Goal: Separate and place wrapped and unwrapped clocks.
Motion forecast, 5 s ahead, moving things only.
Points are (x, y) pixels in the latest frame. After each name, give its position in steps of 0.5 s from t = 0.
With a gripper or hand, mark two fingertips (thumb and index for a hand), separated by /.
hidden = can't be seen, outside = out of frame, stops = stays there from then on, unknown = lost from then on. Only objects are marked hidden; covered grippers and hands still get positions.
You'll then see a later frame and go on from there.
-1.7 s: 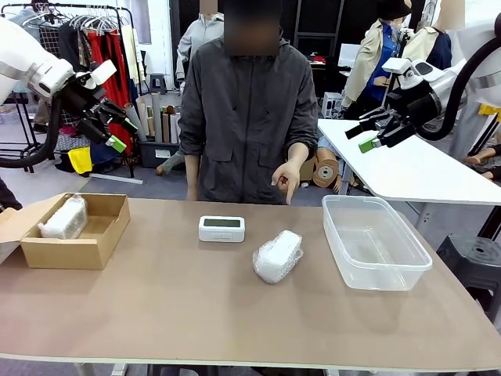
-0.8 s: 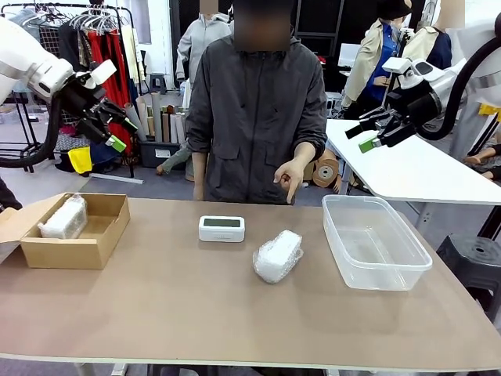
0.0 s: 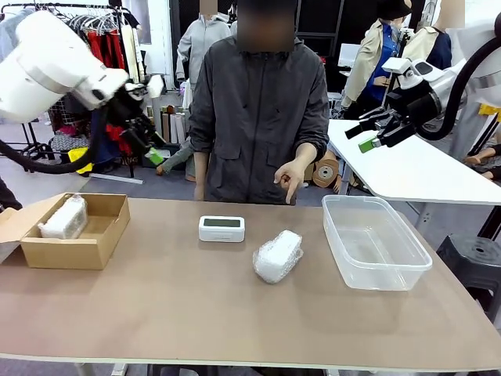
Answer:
robot's left gripper: (160, 162)/(164, 145) (211, 172)/(209, 154) (227, 174)/(226, 155) (226, 176)/(225, 157) (254, 192)/(243, 171) (271, 225)/(252, 202) (293, 228)/(274, 207) (290, 234)/(271, 213) (294, 238)/(267, 220) (300, 253)/(272, 236) (299, 259)/(271, 242)

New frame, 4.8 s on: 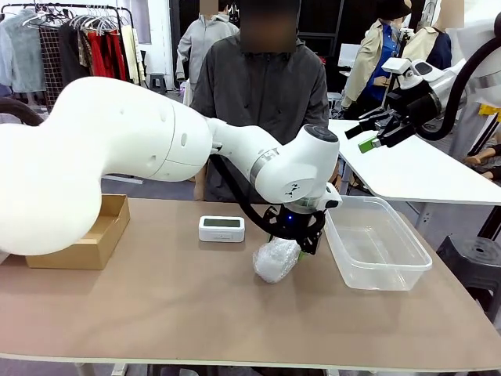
bubble-wrapped clock: (278, 256) (278, 256) (278, 256) (272, 250) (258, 229) (240, 197) (237, 158) (238, 126) (239, 120) stops
hand on the left: (203, 204)/(200, 214) (202, 204)/(199, 214) (202, 204)/(199, 214) (202, 204)/(199, 214) (205, 201)/(202, 210) (212, 193)/(209, 200) outside outside outside outside outside
robot's left gripper: (301, 257)/(272, 240) (298, 263)/(271, 246) (294, 264)/(270, 247) (284, 258)/(270, 248) (267, 236)/(253, 226) (249, 205)/(234, 194) (248, 161)/(232, 152) (252, 128)/(235, 120) stops

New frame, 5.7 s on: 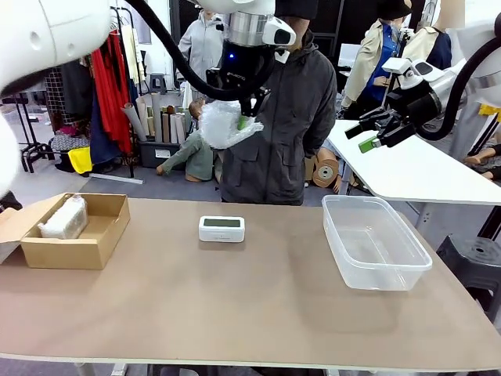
bubble-wrapped clock: (228, 123) (180, 141) (132, 159) (122, 165) (118, 172) (102, 192) (88, 205) (87, 210) (89, 212) (87, 219) (88, 223)
robot's left gripper: (240, 129)/(223, 120) (188, 149)/(169, 141) (144, 160)/(125, 155) (135, 167)/(115, 163) (135, 171)/(115, 166) (114, 193)/(96, 190) (98, 205)/(80, 201) (100, 209)/(83, 206) (101, 212)/(83, 208) (100, 218)/(83, 214) (101, 229)/(84, 226)

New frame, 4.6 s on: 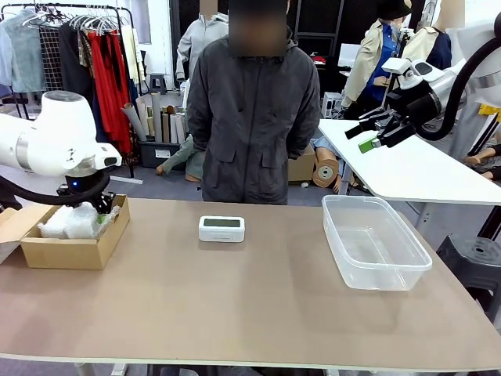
robot's left gripper: (100, 221)/(83, 217) (101, 230)/(84, 226) (106, 231)/(81, 226) (109, 220)/(78, 214) (108, 209)/(76, 204) (108, 212)/(77, 206) (120, 216)/(91, 212) (130, 204)/(113, 201) (140, 171)/(136, 161) (131, 159)/(138, 145) (126, 150)/(135, 134)

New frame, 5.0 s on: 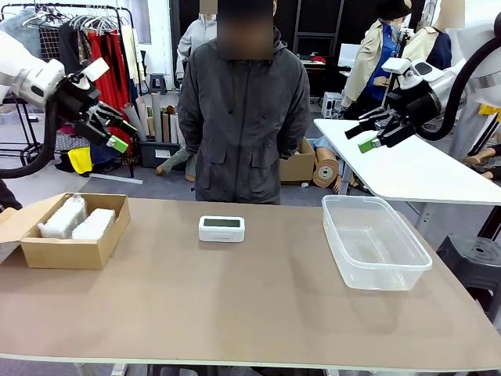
hand on the right: outside outside (289, 210)/(294, 219) (291, 204)/(299, 211) (275, 174)/(279, 180) (250, 160)/(250, 176) (236, 164)/(236, 190) (236, 164)/(236, 190) (237, 163)/(237, 190) stops
robot's right gripper: (347, 137)/(360, 148) (347, 137)/(360, 148) (347, 137)/(360, 148) (347, 137)/(360, 148) (347, 137)/(360, 148) (347, 137)/(360, 148) (347, 137)/(360, 148) (347, 137)/(360, 148) (347, 137)/(360, 148) (347, 137)/(360, 148) (327, 134)/(335, 146)

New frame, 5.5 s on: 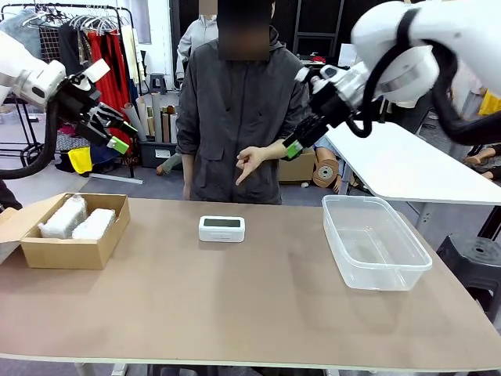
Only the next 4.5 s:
robot's right gripper: (286, 147)/(287, 154) (265, 170)/(264, 180) (248, 185)/(250, 196) (251, 185)/(253, 196) (238, 192)/(240, 206) (236, 198)/(238, 215) (237, 203)/(238, 219) (229, 209)/(230, 225) (222, 212)/(223, 229) (220, 218)/(220, 234)

